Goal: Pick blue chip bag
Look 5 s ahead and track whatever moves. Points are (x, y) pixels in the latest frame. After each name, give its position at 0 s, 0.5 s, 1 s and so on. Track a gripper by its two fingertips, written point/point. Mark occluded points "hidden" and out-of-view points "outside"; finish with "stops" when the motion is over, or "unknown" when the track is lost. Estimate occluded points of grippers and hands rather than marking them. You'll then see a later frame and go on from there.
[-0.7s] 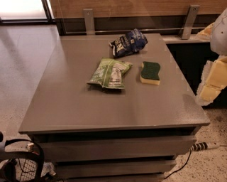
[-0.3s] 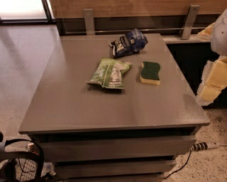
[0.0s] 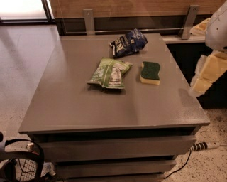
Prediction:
green chip bag: (110, 74) (110, 74) (110, 74) (110, 74) (110, 74) (110, 74) (110, 71) (110, 69) (112, 71) (117, 68) (120, 68)
robot gripper: (194, 94)/(190, 31) (172, 73)/(175, 18) (156, 58)/(164, 10) (147, 50)/(158, 7) (142, 53)/(153, 12) (131, 59)/(140, 22) (124, 62)/(133, 30) (121, 64)/(131, 34) (122, 63)/(131, 34) (124, 58)/(132, 32) (125, 53)/(133, 31)

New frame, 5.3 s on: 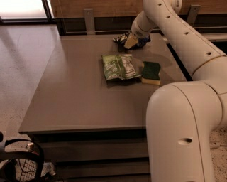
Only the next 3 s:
blue chip bag: (132, 41) (132, 40) (133, 40) (132, 37) (131, 34) (132, 23) (132, 14)
robot gripper: (126, 48)/(132, 35) (127, 46)/(130, 38) (128, 43)/(130, 40) (128, 38)/(129, 35) (128, 33)/(129, 30) (130, 23)/(131, 19) (131, 13)/(132, 10)

